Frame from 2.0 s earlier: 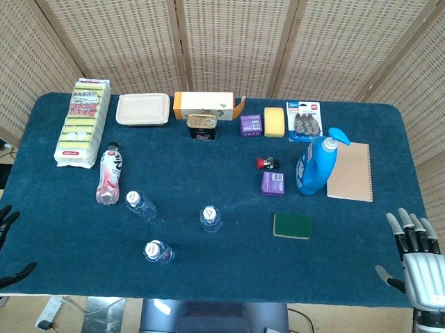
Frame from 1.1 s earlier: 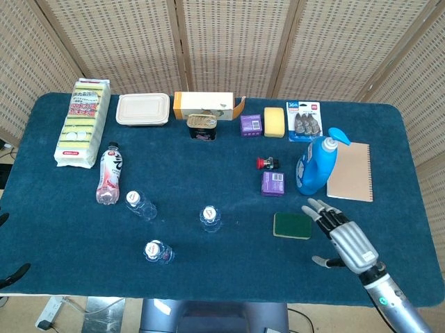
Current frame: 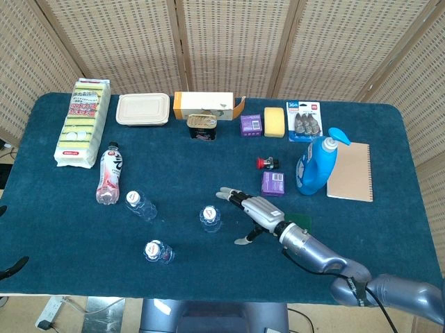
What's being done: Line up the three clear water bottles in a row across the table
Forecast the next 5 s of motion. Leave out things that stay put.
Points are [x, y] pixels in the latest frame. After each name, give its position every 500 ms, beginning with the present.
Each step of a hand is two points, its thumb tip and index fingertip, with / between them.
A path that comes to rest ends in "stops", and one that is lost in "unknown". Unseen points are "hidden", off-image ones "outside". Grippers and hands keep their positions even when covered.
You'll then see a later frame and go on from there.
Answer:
clear water bottle: [211, 219] [211, 219] [211, 220] [226, 215] [251, 212] [269, 213] [270, 221] stops
left robot hand: [29, 257]/[7, 206] [26, 257]/[3, 206] [26, 258]/[3, 207] [26, 259]/[2, 208] [26, 261]/[3, 209] [27, 263]/[4, 211] [28, 265]/[6, 213] [31, 264]/[11, 212] [59, 267]/[56, 214] [95, 282]/[104, 230] [134, 278]/[141, 226]
right robot hand: [235, 242]/[217, 194] [218, 236]/[206, 194] [213, 232]/[205, 207] [227, 225]/[220, 201] [252, 221]/[246, 197] [270, 224]/[265, 196] [277, 231]/[269, 187] [297, 234]/[289, 183] [336, 248]/[337, 194] [354, 267]/[361, 213] [362, 273]/[372, 217]

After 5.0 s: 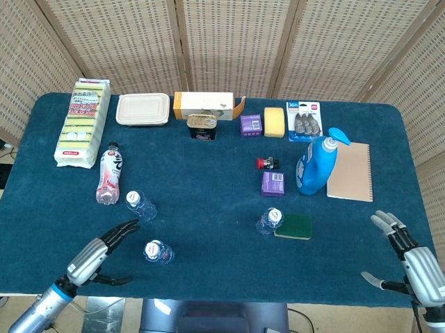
clear water bottle: [159, 253] [159, 252] [161, 247] [171, 237] [197, 223] [220, 219] [226, 217] stops
left robot hand: [132, 279]/[140, 227] [154, 272]/[161, 223] [162, 261]/[170, 236] [172, 250]/[178, 227] [197, 235]/[204, 213] [221, 231]/[228, 210] [228, 229]/[234, 208] [227, 232]/[239, 200] [221, 233]/[232, 186] [181, 220]/[185, 159] [128, 213]/[120, 153]
right robot hand: [362, 273]/[372, 217] [363, 274]/[374, 218] [363, 273]/[375, 217] [362, 274]/[373, 217] [362, 273]/[373, 216] [360, 273]/[370, 216] [359, 274]/[368, 217] [359, 276]/[367, 218] [358, 277]/[366, 219] [354, 278]/[361, 221] [351, 279]/[356, 222]

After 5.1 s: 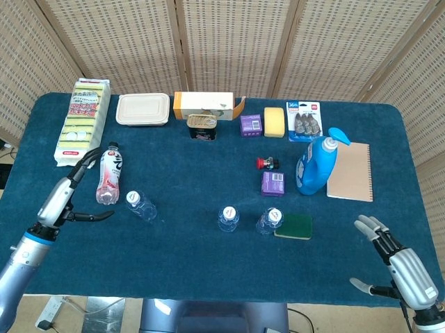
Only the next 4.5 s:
clear water bottle: [141, 206] [141, 206] [141, 206] [144, 207] [159, 207] [187, 213] [191, 216] [187, 218] stops
left robot hand: [114, 212]/[103, 152] [122, 220]/[113, 169] [140, 219]/[137, 182] [157, 214]/[161, 195] [173, 214]/[173, 203] [200, 222]/[201, 209] [203, 227]/[204, 211] [201, 228]/[204, 188] [196, 229]/[200, 183] [170, 225]/[170, 174]

